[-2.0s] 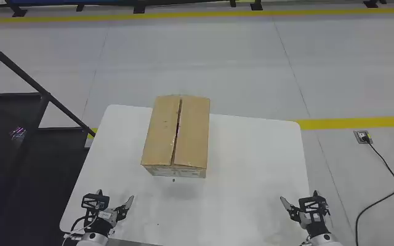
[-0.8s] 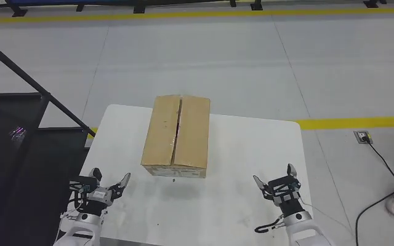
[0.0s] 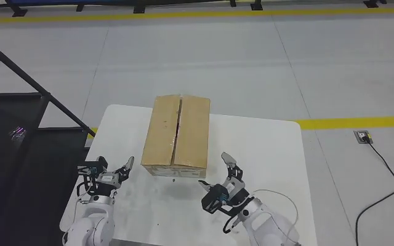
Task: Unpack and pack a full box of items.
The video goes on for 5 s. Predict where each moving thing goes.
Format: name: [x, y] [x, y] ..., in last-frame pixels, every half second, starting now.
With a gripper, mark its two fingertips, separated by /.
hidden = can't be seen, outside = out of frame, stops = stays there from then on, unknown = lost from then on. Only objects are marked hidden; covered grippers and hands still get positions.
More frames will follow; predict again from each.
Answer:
cardboard box: [177, 137] [177, 137] [177, 137] [176, 137] [176, 139] [176, 142] [178, 145] [182, 146] [184, 146] stops
robot's left gripper: [99, 158]/[135, 158] [103, 158]/[138, 157] [103, 160]/[138, 159] [101, 161]/[136, 160] [98, 162]/[133, 160] [112, 163]/[146, 165] [117, 162]/[150, 167] [126, 163]/[158, 172] [137, 164]/[168, 178] [134, 166]/[165, 178] [143, 167]/[174, 181]
robot's right gripper: [198, 183]/[226, 151] [184, 189]/[210, 154] [170, 168]/[179, 151] [173, 161]/[177, 154] [176, 160]/[176, 160] [181, 165]/[181, 165] [173, 183]/[194, 154] [172, 191]/[200, 153] [171, 202]/[199, 160] [173, 199]/[200, 158] [183, 190]/[204, 163]

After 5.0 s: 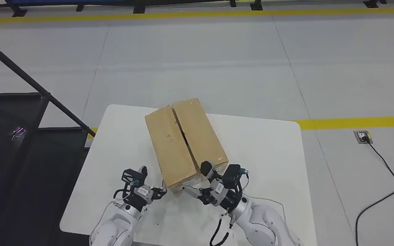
cardboard box: [185, 146] [188, 145] [189, 145] [189, 145] [190, 145] [190, 145] [191, 148] [193, 154] [194, 159] [196, 158] [199, 155]
robot's left gripper: [143, 167]/[174, 181] [151, 164]/[180, 181] [154, 164]/[184, 180] [154, 164]/[183, 180] [153, 164]/[182, 181] [143, 164]/[173, 178] [115, 161]/[148, 168] [104, 160]/[138, 165] [103, 159]/[137, 164] [105, 157]/[139, 161] [113, 151]/[146, 155]
robot's right gripper: [183, 190]/[204, 163] [195, 187]/[210, 171] [199, 176]/[207, 169] [195, 176]/[201, 167] [185, 171]/[194, 167] [189, 168]/[189, 168] [192, 176]/[192, 175] [199, 182]/[199, 182] [207, 189]/[207, 188] [217, 179]/[217, 179] [225, 171]/[225, 171]

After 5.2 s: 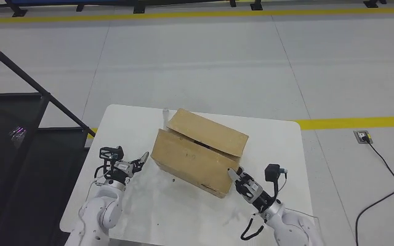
cardboard box: [200, 154] [202, 154] [204, 154] [206, 155] stops
clear tape strip: [166, 119] [164, 121] [163, 124] [161, 128] [159, 135] [159, 136] [158, 138] [157, 141] [154, 147] [148, 155] [144, 157]
robot's left gripper: [118, 148]/[150, 153] [129, 146]/[160, 155] [131, 148]/[162, 158] [136, 153]/[166, 165] [140, 159]/[170, 176] [113, 157]/[147, 166] [133, 137]/[163, 150] [140, 126]/[170, 138] [122, 135]/[156, 143] [114, 152]/[148, 159] [103, 155]/[137, 160]
robot's right gripper: [228, 168]/[228, 168] [233, 166]/[233, 166] [239, 171]/[251, 162] [273, 168]/[274, 158] [276, 169]/[273, 157] [271, 170]/[268, 157] [276, 172]/[274, 160] [287, 178]/[284, 166] [272, 164]/[270, 154] [266, 158]/[264, 149] [264, 160]/[262, 150]

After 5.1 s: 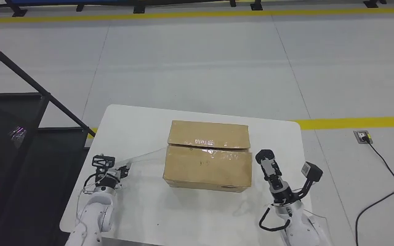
robot's left gripper: [99, 156]/[134, 160] [90, 158]/[124, 157] [83, 162]/[118, 158] [69, 166]/[104, 155] [75, 155]/[108, 147] [90, 154]/[121, 162] [88, 151]/[120, 156] [85, 151]/[117, 155] [92, 151]/[124, 156] [95, 151]/[127, 157] [101, 149]/[133, 157]
robot's right gripper: [264, 161]/[262, 151] [265, 162]/[263, 152] [264, 160]/[261, 150] [265, 159]/[262, 150] [264, 157]/[259, 146] [274, 154]/[266, 149] [255, 161]/[253, 161] [252, 162]/[250, 161] [251, 160]/[249, 155] [258, 170]/[245, 156] [258, 197]/[239, 171]

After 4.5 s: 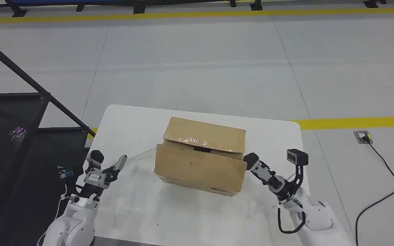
robot's left gripper: [95, 151]/[127, 157] [101, 149]/[133, 157] [113, 152]/[143, 164] [126, 158]/[154, 178] [137, 170]/[163, 196] stops
robot's right gripper: [258, 170]/[245, 156] [258, 197]/[239, 171] [248, 210]/[233, 181] [237, 227]/[227, 194] [239, 206]/[228, 179] [240, 168]/[229, 158] [234, 164]/[226, 161] [230, 149]/[225, 160] [231, 129]/[226, 141] [230, 100]/[230, 116] [230, 94]/[233, 113]

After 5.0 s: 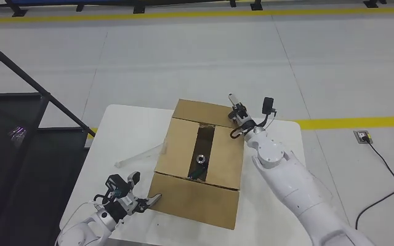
clear tape strip: [140, 156] [140, 156] [140, 156] [140, 156] [140, 156] [139, 155] [138, 155] [136, 153] [134, 149] [137, 146] [137, 146]
robot's left gripper: [136, 171]/[162, 197] [130, 170]/[157, 194] [108, 167]/[138, 186] [110, 168]/[140, 189] [123, 163]/[153, 185] [136, 152]/[167, 174] [122, 147]/[155, 163] [104, 154]/[138, 166] [106, 157]/[139, 166] [104, 154]/[138, 163] [99, 149]/[137, 163]
robot's right gripper: [230, 94]/[233, 113] [222, 98]/[220, 114] [187, 130]/[199, 144] [184, 130]/[194, 149] [183, 121]/[186, 141] [169, 123]/[172, 140] [161, 126]/[166, 140] [176, 137]/[179, 142] [188, 149]/[189, 149] [198, 153]/[197, 153] [214, 153]/[208, 150]

